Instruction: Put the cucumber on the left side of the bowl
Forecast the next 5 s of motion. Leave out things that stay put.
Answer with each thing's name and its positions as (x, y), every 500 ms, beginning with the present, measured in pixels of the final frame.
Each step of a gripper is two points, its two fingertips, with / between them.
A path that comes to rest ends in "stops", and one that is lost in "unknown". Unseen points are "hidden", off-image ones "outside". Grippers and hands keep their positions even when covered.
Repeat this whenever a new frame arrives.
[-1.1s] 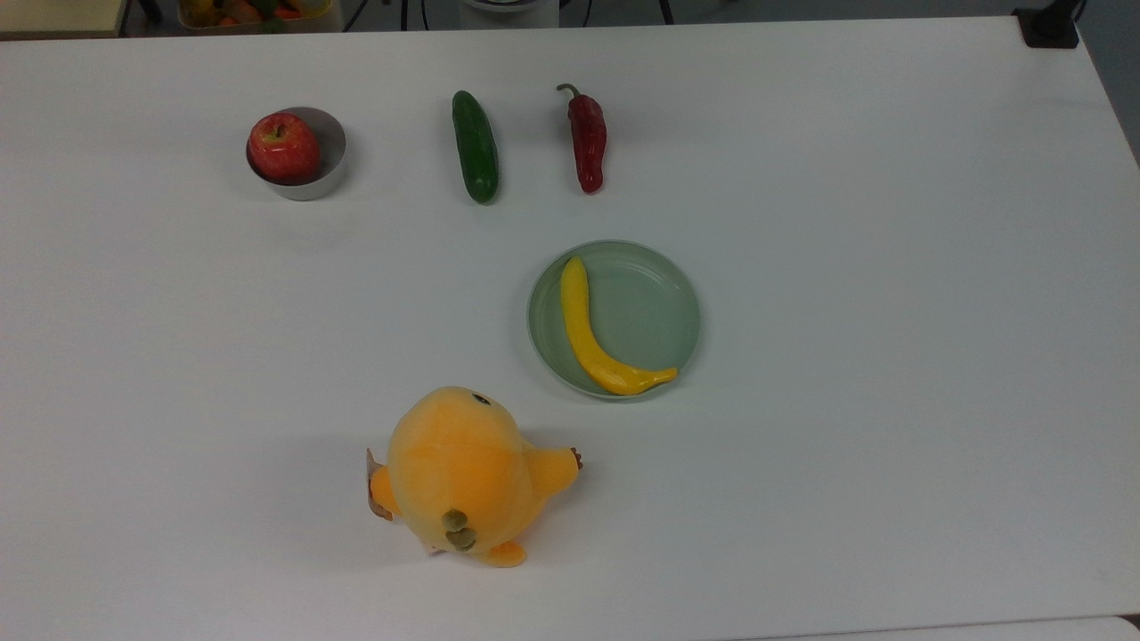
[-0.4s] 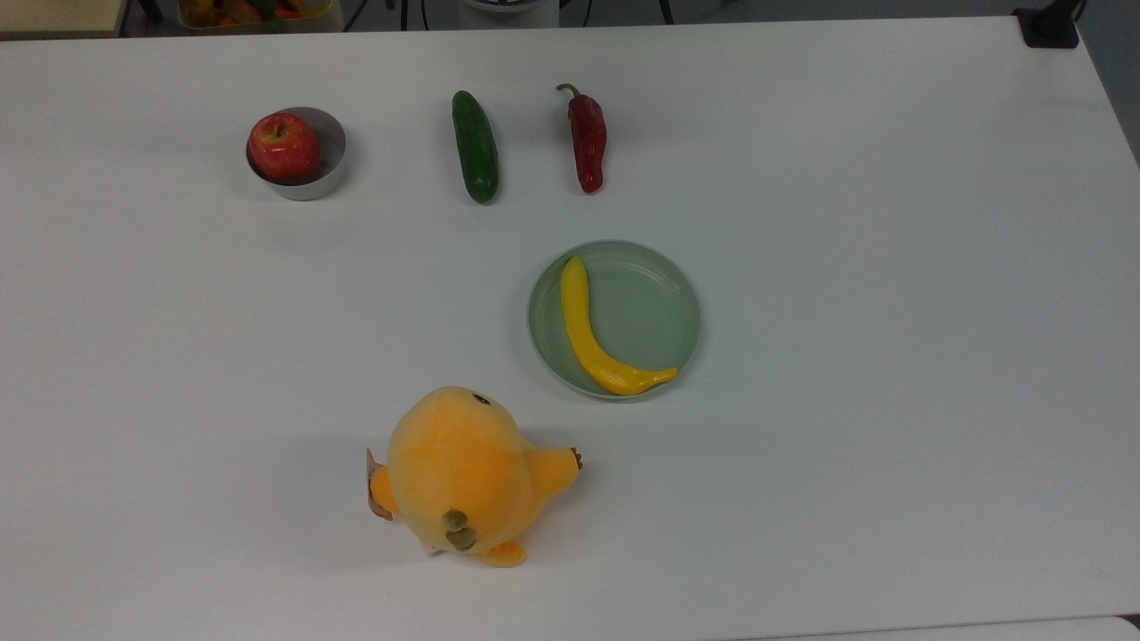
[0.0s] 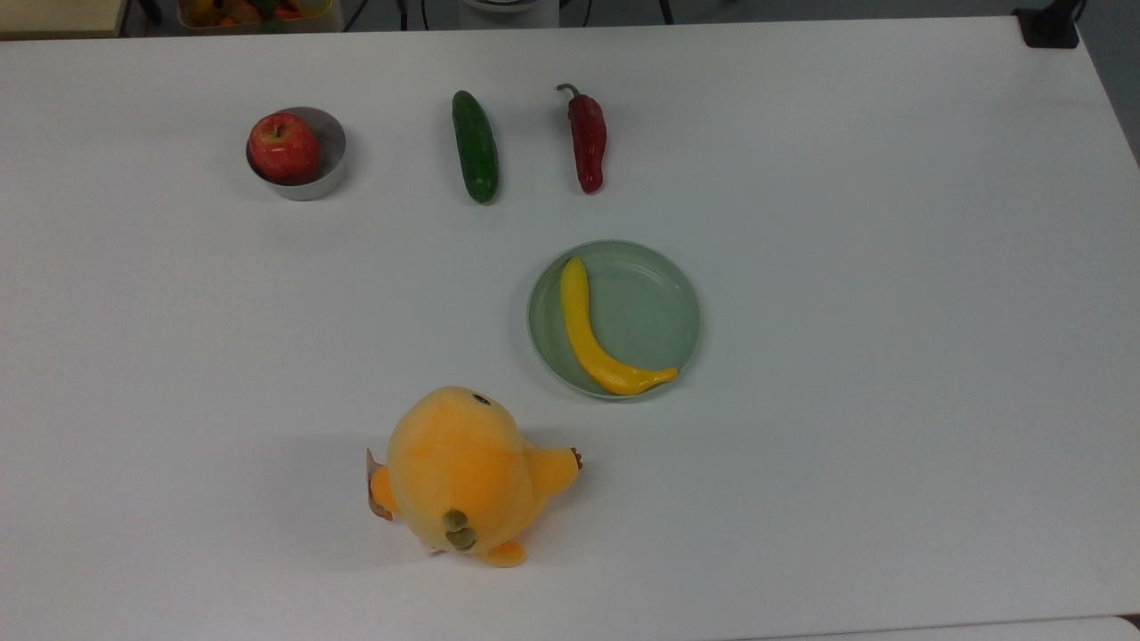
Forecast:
green cucumber: (476, 146) (476, 146) (476, 146) (476, 146) (476, 146) (476, 146) (465, 132) (433, 86) (387, 44) (349, 55) (354, 115)
gripper: (407, 4)/outside (437, 22)/(518, 2) (438, 80)/(512, 62) (443, 118)/(511, 102) (441, 137)/(501, 124) (455, 137)/(487, 130) (448, 132)/(481, 125) (410, 68)/(449, 62) (366, 37)/(407, 29) (329, 55)/(369, 47) (336, 107)/(372, 100)

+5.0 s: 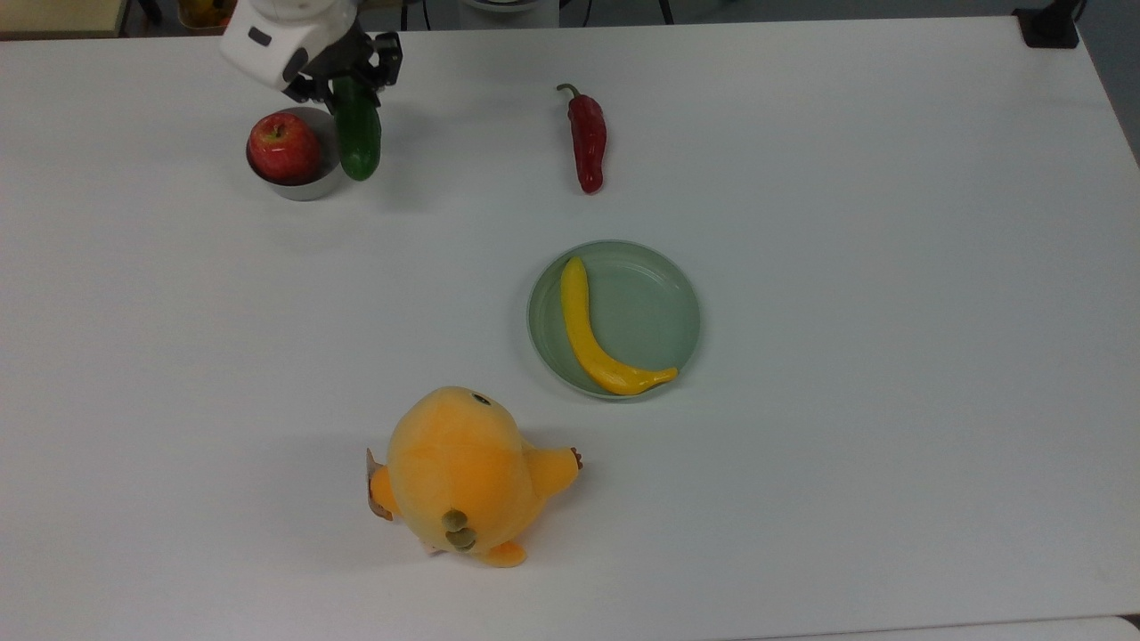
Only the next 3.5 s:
green cucumber: (354, 116) (367, 152) (367, 154) (374, 165) stops
gripper: (336, 107)/(373, 100) (348, 141)/(383, 134) (347, 142)/(384, 135) (336, 142)/(394, 131) (321, 134)/(389, 122) (302, 44)/(390, 32) outside (398, 4)/(499, 4)

